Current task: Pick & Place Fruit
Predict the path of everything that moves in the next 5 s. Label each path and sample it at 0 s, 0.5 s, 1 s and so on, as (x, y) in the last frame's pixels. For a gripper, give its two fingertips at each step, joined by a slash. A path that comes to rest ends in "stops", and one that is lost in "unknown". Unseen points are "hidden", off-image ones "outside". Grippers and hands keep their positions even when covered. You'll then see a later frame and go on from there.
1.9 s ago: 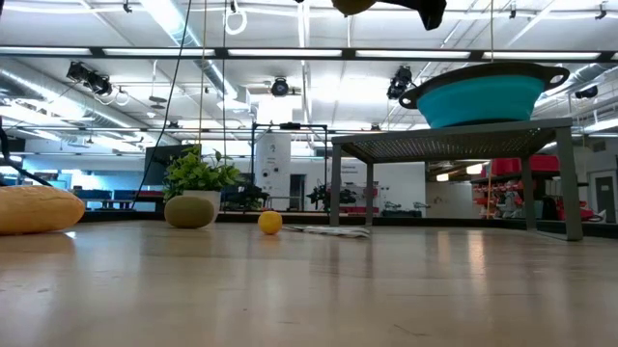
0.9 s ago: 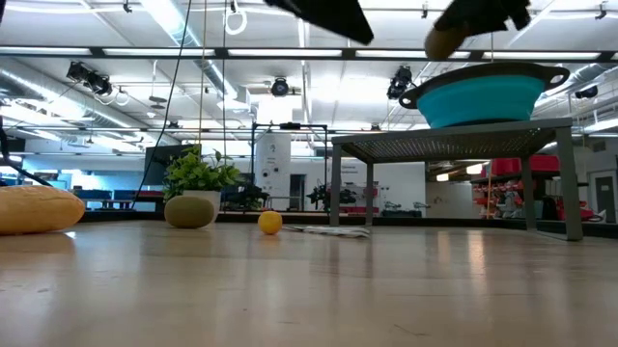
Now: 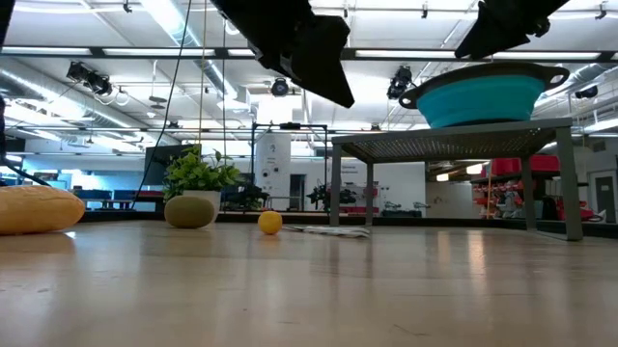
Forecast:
small orange fruit: (269, 223) (269, 223) (269, 223) (267, 223) (266, 223) (264, 223) (293, 157) (322, 91) (351, 25) hidden hidden
robot's left gripper: (325, 89)/(351, 103) (299, 162)/(321, 177) (283, 199)/(307, 209) (279, 216)/(304, 223) (266, 225)/(290, 228) (262, 228)/(285, 229) (267, 230)/(281, 230) (322, 173)/(329, 172) (361, 19)/(371, 31) outside outside
robot's right gripper: (455, 55)/(472, 57) (438, 23)/(447, 41) (441, 20)/(445, 42) (443, 18)/(445, 42) (439, 20)/(441, 44) (436, 25)/(438, 47) (435, 20)/(437, 45) outside/(425, 35) outside/(403, 34) outside/(384, 13) outside/(366, 1)

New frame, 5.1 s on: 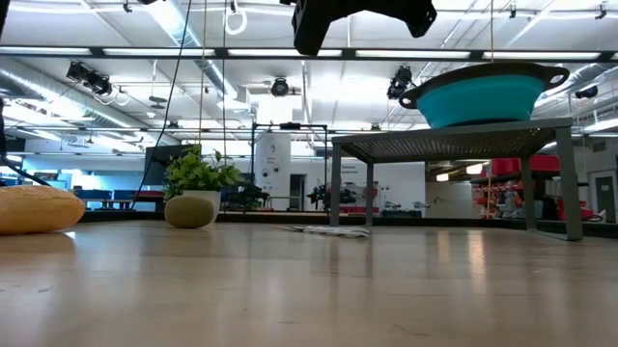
small orange fruit: hidden hidden hidden hidden hidden hidden (374, 13) (407, 28) (453, 50) hidden hidden
robot's left gripper: outside outside outside outside outside outside outside outside (353, 77)/(385, 70) (360, 78)/(392, 64) (362, 80)/(394, 64)
robot's right gripper: outside/(365, 3) outside/(360, 11) outside/(363, 5) outside/(364, 0) outside outside/(365, 0) outside/(367, 12) (393, 18)/(394, 30) (449, 45)/(454, 48) (470, 66)/(476, 65) (467, 66)/(478, 65)

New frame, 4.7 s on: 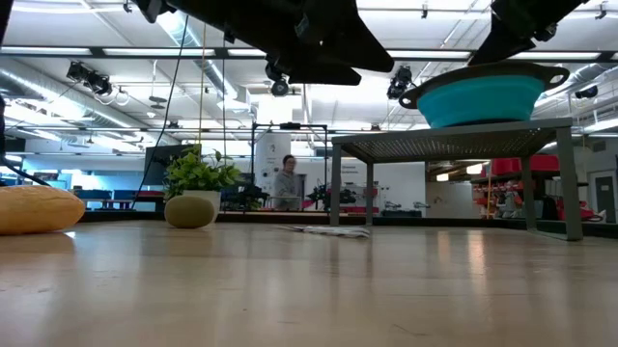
large brown kiwi: (189, 212) (189, 212) (189, 212) (189, 212) (189, 212) (190, 212) (194, 211) (196, 211) (194, 212) (169, 211) (173, 212)
robot's left gripper: (361, 78)/(392, 63) (361, 80)/(394, 63) (350, 87)/(386, 66) (271, 97)/(294, 80) (205, 165)/(220, 159) (195, 178)/(209, 176) (185, 197)/(200, 198) (203, 190)/(212, 195) (204, 193)/(212, 194) (186, 213)/(199, 215) (183, 216)/(194, 216)
robot's right gripper: (469, 65)/(477, 65) (454, 51)/(468, 55) outside/(409, 20) outside outside outside outside outside outside/(423, 2) stops

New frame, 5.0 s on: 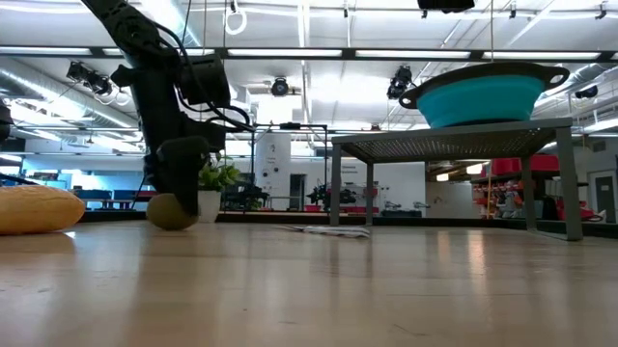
large brown kiwi: (173, 212) (174, 212) (202, 189) (259, 118) (301, 34) (329, 17) (350, 13) (349, 9) (351, 13) (360, 33) (399, 52)
robot's left gripper: (183, 216)/(194, 216) (169, 218)/(175, 221) (169, 218)/(176, 219) (275, 118)/(283, 88) (296, 66)/(301, 23) (327, 61)/(333, 13) (351, 39)/outside (350, 35)/outside (350, 38)/outside (338, 31)/outside (278, 67)/(290, 29)
robot's right gripper: outside/(422, 2) outside/(422, 2) outside/(422, 2) (420, 5)/(392, 8) outside outside outside outside outside (353, 34)/(340, 20) (385, 59)/(382, 43)

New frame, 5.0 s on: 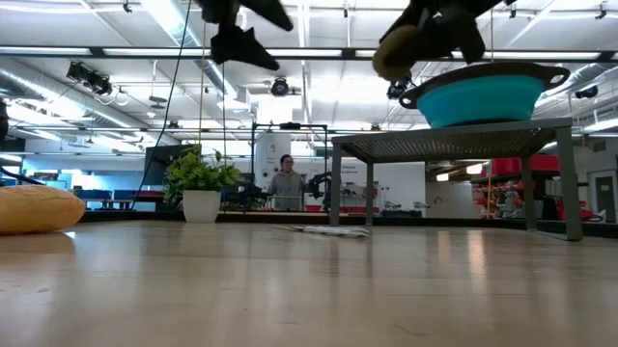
large brown kiwi: (399, 52) (441, 38) (458, 61) hidden hidden hidden hidden hidden hidden hidden hidden
golden bread loaf: (27, 210) (27, 210) (27, 210) (27, 210) (27, 210) (30, 210) (34, 209) (37, 208) (143, 103) (262, 50) (326, 23)
robot's left gripper: (278, 67)/(290, 29) (176, 113)/(186, 85) (130, 117)/(143, 102) (82, 108)/(101, 96) (22, 130)/(59, 122) outside/(37, 184) outside/(28, 223) outside/(25, 217) (111, 146)/(127, 120) (247, 75)/(258, 38) (339, 32)/outside
robot's right gripper: (385, 59)/(382, 43) (426, 40)/(427, 33) (440, 65)/(444, 59) (439, 67)/(447, 62) (426, 23)/(421, 37) (422, 19)/(417, 32) (419, 24)/(415, 37) (418, 17)/(408, 34) (402, 8)/(380, 25) outside outside

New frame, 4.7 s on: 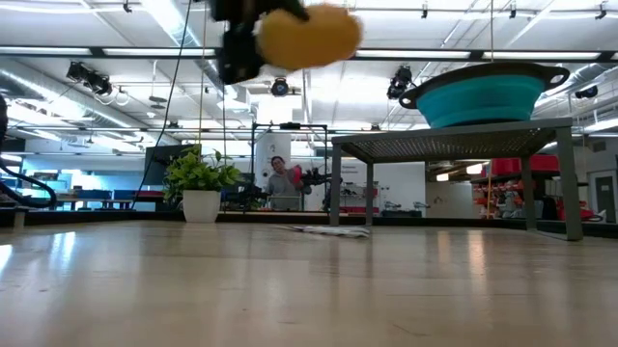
golden bread loaf: (308, 37) (338, 14) (356, 0) (355, 0) (361, 4) (374, 25) (399, 41) (426, 50) (450, 62) (464, 74) hidden
robot's left gripper: (293, 66)/(304, 19) (338, 32)/outside (348, 19)/outside (349, 18)/outside (350, 22)/outside (349, 37)/outside (317, 30)/outside (321, 40)/(337, 2) (347, 51)/(351, 15) (335, 70)/(335, 39) (294, 61)/(291, 27)
robot's right gripper: outside outside outside outside outside (378, 20)/(357, 12) (405, 43)/(393, 36) (432, 31)/(429, 29) (450, 56)/(452, 54) (455, 70)/(458, 70) (447, 57)/(457, 61)

